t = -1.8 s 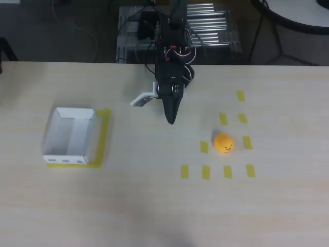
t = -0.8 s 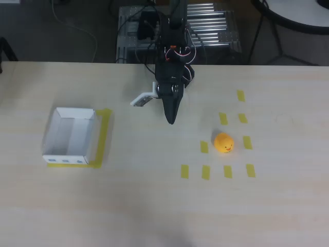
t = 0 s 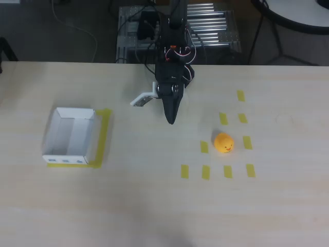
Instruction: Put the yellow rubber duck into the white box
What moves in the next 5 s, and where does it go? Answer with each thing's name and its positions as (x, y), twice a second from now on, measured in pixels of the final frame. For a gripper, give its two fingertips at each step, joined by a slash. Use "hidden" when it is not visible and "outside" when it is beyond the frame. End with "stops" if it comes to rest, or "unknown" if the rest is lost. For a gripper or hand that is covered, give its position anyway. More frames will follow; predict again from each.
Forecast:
gripper: (171, 125)/(171, 125) (171, 125)/(171, 125) (171, 125)/(171, 125) (171, 125)/(171, 125) (173, 125)/(173, 125) (175, 122)/(175, 122) (184, 111)/(184, 112) (198, 110)/(209, 115) (203, 120)/(229, 131) (208, 131)/(235, 143) (211, 136)/(238, 149)

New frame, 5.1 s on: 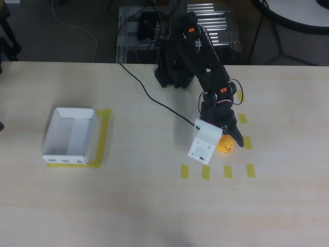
yellow rubber duck: (224, 143) (224, 143) (221, 145) (187, 124) (145, 98) (102, 93) (79, 114) (75, 122) (73, 124) (68, 129) (68, 133)
gripper: (212, 136)/(239, 149) (214, 141)/(240, 153) (219, 146)/(227, 150) (213, 132)/(218, 135) (146, 77)/(146, 75) (97, 98)/(94, 97) (72, 119)/(68, 120) (76, 122)/(71, 124) (73, 125)/(65, 128) (72, 125)/(61, 130) (74, 127)/(64, 131)

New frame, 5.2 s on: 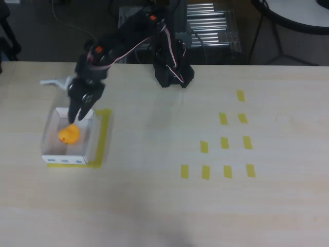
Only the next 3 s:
gripper: (79, 121)/(74, 123) (152, 94)/(152, 94) (175, 120)/(175, 120) (174, 123)/(174, 123) stops

